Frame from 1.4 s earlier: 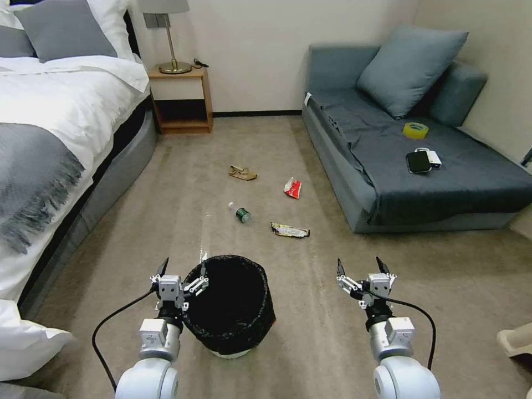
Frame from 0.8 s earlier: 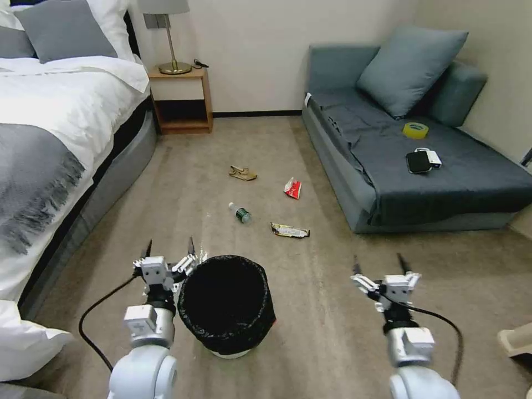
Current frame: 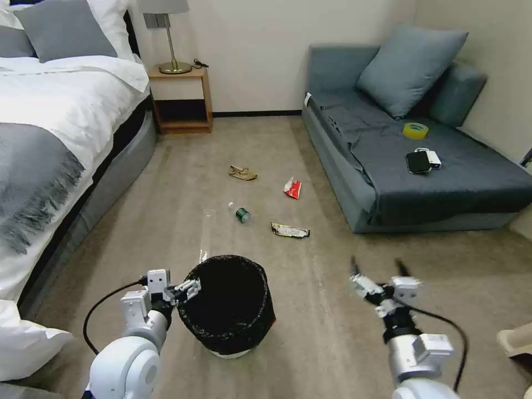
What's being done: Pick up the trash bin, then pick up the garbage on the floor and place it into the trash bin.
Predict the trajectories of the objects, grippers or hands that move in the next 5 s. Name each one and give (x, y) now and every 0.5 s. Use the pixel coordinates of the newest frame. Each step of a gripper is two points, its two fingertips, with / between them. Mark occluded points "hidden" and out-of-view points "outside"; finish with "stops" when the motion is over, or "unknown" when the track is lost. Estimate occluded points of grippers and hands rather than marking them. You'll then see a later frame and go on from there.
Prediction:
trash bin with black liner: (227, 305) (229, 305) (231, 304) (230, 300) (224, 288) (215, 279) (207, 274) (205, 273) (205, 272) (205, 270) (201, 270)
yellow and silver snack wrapper: (290, 230) (290, 230) (290, 230) (290, 230) (290, 230) (290, 230) (290, 234) (293, 253) (297, 287) (301, 322) (303, 337)
plastic bottle with green label: (241, 214) (241, 214) (241, 214) (241, 214) (241, 214) (241, 214) (240, 217) hidden hidden (234, 307) (234, 307)
red and white wrapper: (293, 188) (293, 188) (293, 188) (293, 188) (293, 188) (293, 188) (293, 191) (295, 204) (299, 226) (302, 249) (303, 258)
robot's left gripper: (162, 282)/(199, 278) (176, 297)/(203, 292) (190, 297)/(199, 295) (193, 287)/(194, 286) (186, 279)/(187, 278) (173, 273)/(174, 273) (164, 270)/(166, 269) (164, 269)/(165, 268) stops
robot's right gripper: (393, 265)/(351, 262) (389, 268)/(346, 266) (391, 268)/(349, 266) (388, 266)/(346, 264) (383, 258)/(340, 260) (377, 256)/(335, 261) (375, 257)/(333, 263) (373, 258)/(332, 263) (373, 258)/(331, 264) (370, 259)/(329, 265) (359, 263)/(321, 270)

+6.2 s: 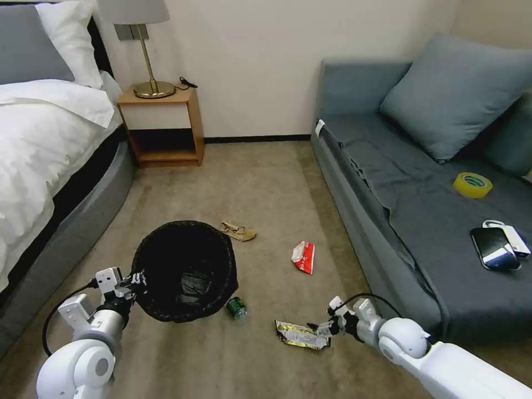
trash bin with black liner: (185, 271) (183, 271) (172, 271) (170, 273) (171, 272) (172, 272) (175, 272) (182, 274) (192, 276) stops
yellow and silver snack wrapper: (303, 337) (303, 337) (303, 337) (303, 337) (301, 334) (301, 328) (297, 295) (266, 257) (222, 228) (199, 250) (198, 267)
robot's left gripper: (143, 267)/(144, 267) (141, 267)/(142, 267) (130, 268)/(132, 267) (128, 270)/(130, 269) (128, 270)/(129, 269) (130, 269)/(131, 268) (132, 269)/(134, 268) (143, 271)/(144, 271) (152, 270)/(153, 269) stops
robot's right gripper: (330, 306)/(310, 325) (315, 309)/(300, 331) (308, 327)/(296, 352) (312, 325)/(301, 350) (310, 327)/(302, 345) (308, 332)/(305, 338) (306, 310)/(306, 310) (286, 239)/(286, 239) (236, 224)/(235, 224) (207, 265)/(207, 265) (208, 271)/(200, 279)

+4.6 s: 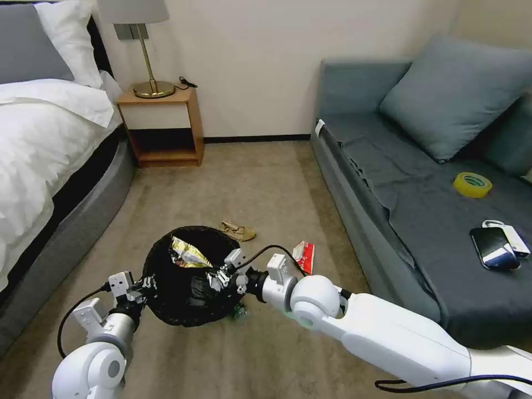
trash bin with black liner: (194, 276) (193, 275) (191, 275) (188, 273) (185, 270) (182, 268) (178, 266) (175, 266) (171, 265) (166, 263) (160, 262)
yellow and silver snack wrapper: (195, 257) (198, 270) (201, 282) (201, 290) (198, 287) (195, 285) (192, 283) (190, 283) (186, 282) (182, 280) (176, 278)
plastic bottle with green label: (234, 307) (234, 307) (234, 307) (234, 307) (234, 307) (234, 307) (234, 307) (234, 307) (233, 309) (232, 317) (231, 332)
red and white wrapper: (303, 258) (303, 258) (303, 258) (303, 258) (303, 258) (303, 258) (303, 258) (303, 258) (303, 260) (304, 265) (306, 276)
robot's left gripper: (154, 271)/(155, 271) (154, 270)/(155, 270) (153, 271)/(154, 270) (146, 269)/(147, 269) (142, 266)/(144, 265) (141, 263)/(142, 263) (136, 262)/(137, 262) (132, 262)/(134, 262) (128, 262)/(129, 262) (124, 261)/(126, 260) (115, 259)/(117, 258)
robot's right gripper: (206, 268)/(206, 269) (209, 270)/(199, 280) (216, 264)/(193, 290) (249, 224)/(221, 247) (318, 227)/(284, 242) (344, 246)/(306, 257) (355, 252)/(316, 262) (349, 255)/(310, 266) (345, 259)/(307, 271) (344, 262)/(306, 274) (342, 265)/(304, 277)

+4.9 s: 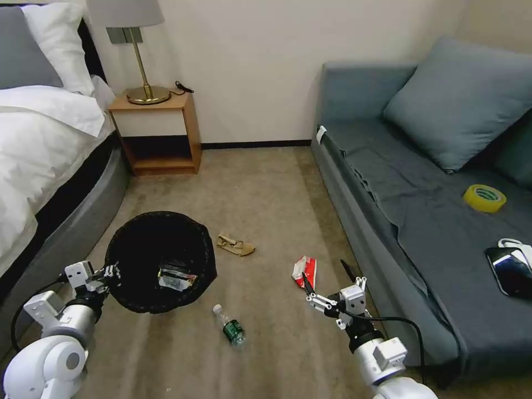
trash bin with black liner: (160, 262) (157, 262) (153, 267) (150, 271) (156, 267) (168, 266) (165, 265) (162, 264) (158, 262) stops
yellow and silver snack wrapper: (176, 278) (173, 279) (170, 283) (166, 287) (172, 283) (183, 281) (182, 279) (179, 278) (175, 276) stops
plastic bottle with green label: (231, 327) (230, 350) (228, 371) (228, 378) stops
red and white wrapper: (305, 273) (308, 288) (309, 302) (310, 308) stops
robot's left gripper: (117, 259)/(119, 258) (113, 259)/(114, 259) (110, 263)/(112, 263) (105, 271)/(106, 270) (116, 260)/(118, 260) (125, 266)/(127, 265) (123, 264)/(125, 264) (119, 263)/(120, 262) (114, 262)/(115, 261) stops
robot's right gripper: (343, 264)/(305, 277) (339, 266)/(302, 278) (332, 267)/(295, 281) (297, 281)/(267, 298) (275, 285)/(248, 300) (261, 308)/(235, 325) (264, 338)/(241, 363) (248, 341)/(226, 369) (237, 343)/(215, 373) (236, 357)/(213, 388) (238, 362)/(216, 393)

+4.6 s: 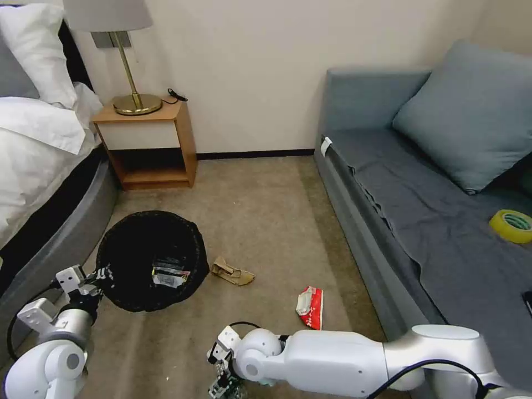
trash bin with black liner: (152, 261) (155, 261) (157, 260) (157, 259) (157, 259) (155, 261) (157, 264) (163, 266) (168, 268) (171, 268) (174, 268)
yellow and silver snack wrapper: (170, 276) (173, 275) (175, 273) (175, 272) (175, 272) (173, 276) (174, 279) (179, 281) (183, 284) (186, 285) (188, 284)
plastic bottle with green label: (228, 378) (228, 378) (228, 378) (229, 376) (231, 367) (238, 339) (246, 290) (253, 233) (194, 232) (162, 256) (173, 271)
robot's left gripper: (109, 260)/(111, 260) (113, 261)/(114, 261) (113, 260)/(115, 259) (112, 259)/(113, 258) (114, 258)/(115, 257) (112, 261)/(113, 260) (111, 261)/(113, 261) (123, 261)/(125, 261) (129, 266)/(131, 265) (131, 266)/(132, 265) (136, 263)/(137, 263)
robot's right gripper: (235, 360)/(213, 391) (240, 363)/(218, 393) (243, 362)/(221, 391) (244, 362)/(225, 387) (239, 364)/(230, 376) (237, 343)/(233, 347) (265, 282)/(260, 285) (261, 227)/(256, 230) (176, 238)/(169, 241) (163, 261)/(157, 265) (180, 264)/(162, 277)

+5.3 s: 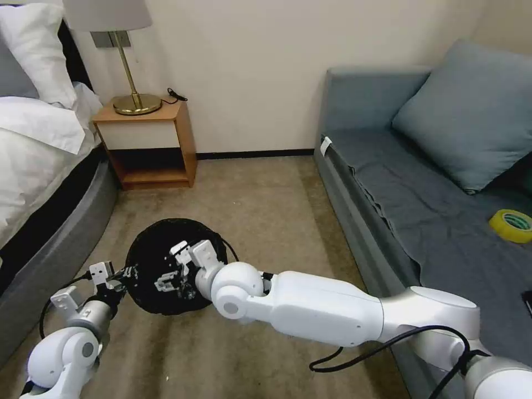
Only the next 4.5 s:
trash bin with black liner: (176, 267) (170, 268) (165, 267) (161, 269) (160, 270) (162, 272) (162, 273) (161, 274) (163, 272) (165, 271)
yellow and silver snack wrapper: (190, 280) (185, 280) (181, 276) (177, 278) (176, 279) (177, 281) (177, 282) (176, 283) (178, 281) (180, 280)
red and white wrapper: hidden (310, 308) (310, 308) (310, 308) (310, 308) (310, 308) (311, 310) (312, 313) (313, 295) (313, 273)
robot's left gripper: (137, 260)/(138, 260) (131, 265)/(132, 264) (124, 264)/(126, 263) (120, 266)/(122, 265) (120, 266)/(121, 266) (122, 268)/(124, 268) (122, 270)/(123, 270) (121, 271)/(122, 271) (122, 269)/(123, 269) (130, 268)/(131, 268)
robot's right gripper: (186, 262)/(158, 282) (231, 213)/(200, 228) (301, 251)/(275, 263) (310, 280)/(283, 284) (326, 286)/(300, 290) (326, 295)/(300, 299) (317, 302)/(302, 305) (310, 306)/(309, 306) (308, 291)/(308, 291) (293, 233)/(293, 233)

